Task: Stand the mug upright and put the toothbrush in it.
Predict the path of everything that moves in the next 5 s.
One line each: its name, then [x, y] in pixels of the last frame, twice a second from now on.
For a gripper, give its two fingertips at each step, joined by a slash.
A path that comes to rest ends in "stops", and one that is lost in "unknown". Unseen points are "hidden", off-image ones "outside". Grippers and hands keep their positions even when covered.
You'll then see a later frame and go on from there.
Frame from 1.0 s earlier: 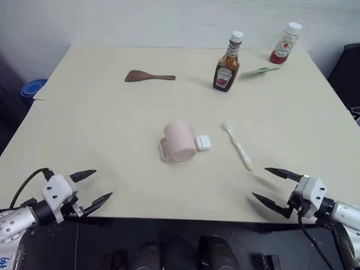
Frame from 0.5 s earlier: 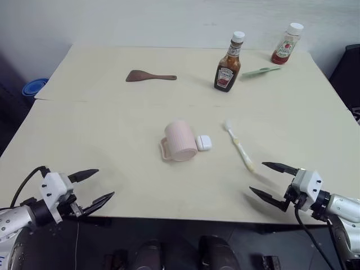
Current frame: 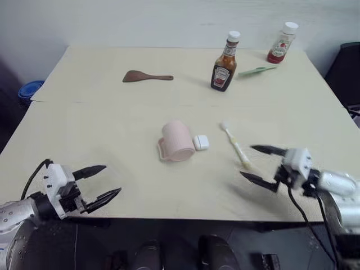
pink mug: [177, 141] [173, 141] [175, 141] [179, 141] [176, 141] [180, 140] [184, 140] [185, 139] [178, 135] [176, 142] [177, 143]
white earbuds case: [201, 142] [197, 142] [217, 142] [288, 142] [308, 158] hidden hidden hidden hidden hidden hidden
white and yellow toothbrush: [236, 146] [233, 146] [237, 146] [241, 146] [237, 144] [240, 145] [243, 146] [245, 147] [244, 146] [245, 147] [242, 146]
left gripper: [106, 167]/[121, 188] [133, 155]/[145, 180] [139, 156]/[151, 181] [145, 150]/[156, 177] [145, 150]/[154, 175] [156, 146]/[161, 162] [167, 141]/[169, 149] [172, 137]/[171, 143] [166, 127]/[165, 143] [152, 124]/[160, 136] [129, 142]/[146, 160]
right gripper: [250, 147]/[240, 172] [195, 131]/[192, 153] [206, 135]/[205, 150] [277, 130]/[268, 146] [295, 136]/[281, 154] [279, 141]/[266, 163] [263, 146]/[251, 172] [254, 147]/[242, 175] [254, 145]/[241, 172] [250, 144]/[237, 170] [258, 150]/[245, 174]

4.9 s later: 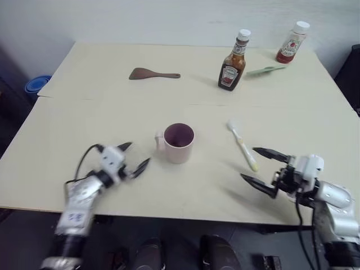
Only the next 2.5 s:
pink mug: [178, 143] [173, 143] [174, 143] [169, 144] [171, 144] [174, 144]
white and yellow toothbrush: [243, 146] [238, 145] [240, 146] [211, 119] [175, 100] [187, 126]
left gripper: [132, 142]/[150, 158] [116, 140]/[129, 170] [124, 152]/[136, 180] [120, 154]/[134, 180] [125, 153]/[140, 177] [111, 159]/[129, 181]
right gripper: [252, 148]/[240, 174] [280, 156]/[265, 175] [242, 138]/[231, 151] [213, 120]/[208, 126] [178, 107]/[172, 112] [193, 113]/[187, 137]

